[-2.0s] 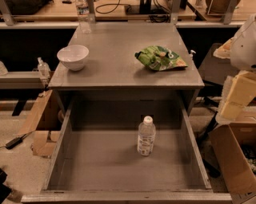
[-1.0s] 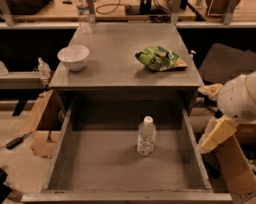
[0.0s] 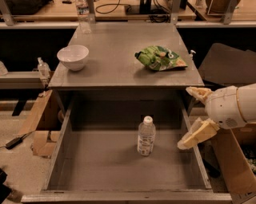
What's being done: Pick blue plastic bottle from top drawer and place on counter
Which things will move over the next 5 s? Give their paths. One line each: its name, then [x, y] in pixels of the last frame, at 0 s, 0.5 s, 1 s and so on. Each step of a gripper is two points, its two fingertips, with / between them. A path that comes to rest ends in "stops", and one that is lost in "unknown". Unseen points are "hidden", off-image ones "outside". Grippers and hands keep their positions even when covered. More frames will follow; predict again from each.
clear plastic bottle with white cap: [146, 137] [146, 137] [146, 137] [146, 137] [146, 137] [145, 135] [141, 131] [142, 128] [143, 120] [132, 78] [121, 36]
white gripper with yellow fingers: [186, 89]/[178, 146] [177, 101]/[168, 154] [169, 109]/[159, 157] [163, 116]/[154, 161] [157, 118]/[148, 161] [149, 117]/[141, 155] [138, 115]/[130, 139] [138, 112]/[131, 134] [137, 104]/[130, 126] [125, 63]/[117, 83] [113, 23]/[104, 41]

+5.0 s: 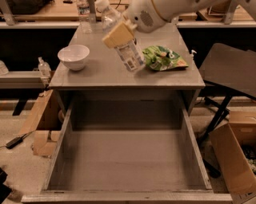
clear plastic bottle with white cap: [121, 36] [120, 31] [119, 25] [118, 19] [121, 11] [120, 11] [118, 12] [117, 18] [116, 24] [118, 24] [120, 24]
white gripper with yellow fingers: [113, 23]/[104, 41] [111, 17]/[102, 33] [109, 12]/[100, 25] [109, 6]/[100, 16] [113, 0]/[104, 5] [114, 0]/[106, 5] [112, 2]/[103, 8] [112, 8]/[104, 14] [112, 14]/[104, 20] [115, 15]/[107, 20] [117, 15]/[109, 20]

